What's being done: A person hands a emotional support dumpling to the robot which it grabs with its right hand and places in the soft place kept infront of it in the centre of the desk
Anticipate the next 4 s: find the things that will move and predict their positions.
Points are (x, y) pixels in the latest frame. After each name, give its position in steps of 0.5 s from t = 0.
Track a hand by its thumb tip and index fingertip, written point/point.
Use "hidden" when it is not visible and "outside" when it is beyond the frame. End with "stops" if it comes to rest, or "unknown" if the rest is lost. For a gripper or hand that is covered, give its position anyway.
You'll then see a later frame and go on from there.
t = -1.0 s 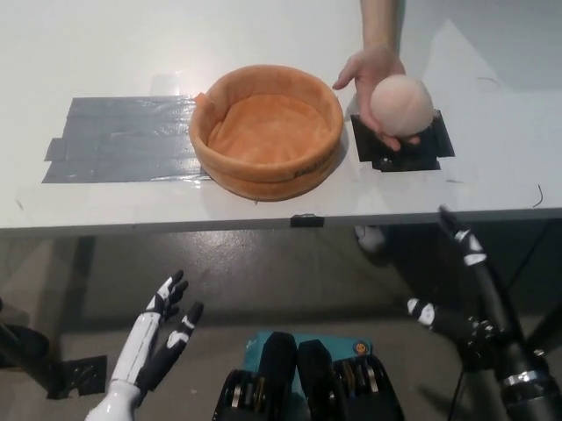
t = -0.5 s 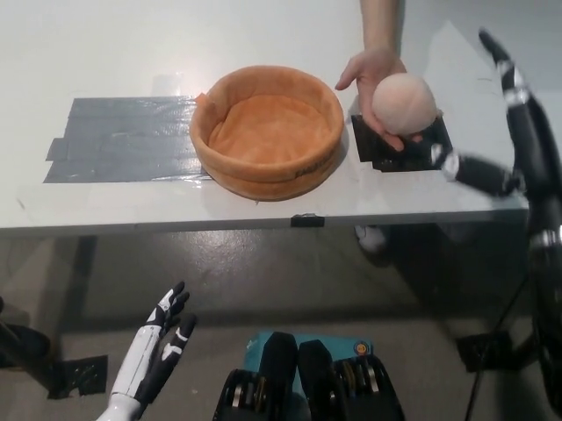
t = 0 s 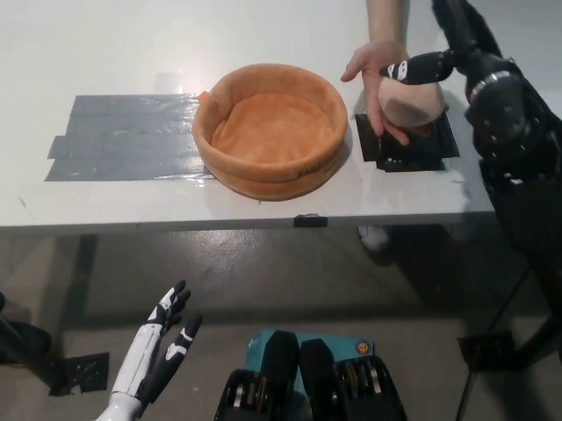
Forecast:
pale pink plush dumpling: (410, 98) (403, 88) (410, 101) (402, 26) (297, 17) (256, 82) (254, 115) (252, 124) (246, 127)
left robot hand: (199, 316)/(184, 281) (202, 309)/(186, 274) (201, 307)/(186, 271) (203, 305)/(185, 269) (203, 304)/(187, 268) (205, 304)/(189, 268) (205, 302)/(191, 266) (208, 306)/(191, 271) (211, 308)/(201, 273)
right robot hand: (381, 72)/(420, 0) (377, 116)/(393, 38) (386, 124)/(399, 72) (373, 41)/(407, 0) (266, 33)/(286, 8) (233, 93)/(247, 36) (233, 86)/(272, 6) (294, 150)/(339, 34) (379, 261)/(440, 160)
human hand: (342, 80)/(379, 134) (337, 75)/(365, 138) (342, 80)/(363, 147) (361, 16)/(376, 95) outside outside outside outside outside

